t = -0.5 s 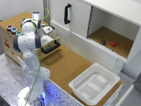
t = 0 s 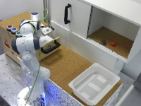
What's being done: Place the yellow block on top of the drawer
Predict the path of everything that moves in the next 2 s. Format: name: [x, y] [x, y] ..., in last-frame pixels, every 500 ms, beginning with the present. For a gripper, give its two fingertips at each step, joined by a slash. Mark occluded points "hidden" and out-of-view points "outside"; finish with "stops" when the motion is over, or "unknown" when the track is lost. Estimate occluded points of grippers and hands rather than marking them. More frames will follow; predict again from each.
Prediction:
gripper: [40, 38]/[37, 40] [36, 33]/[34, 34] [32, 25]/[29, 26] [28, 24]/[26, 25] [29, 26]/[26, 27]

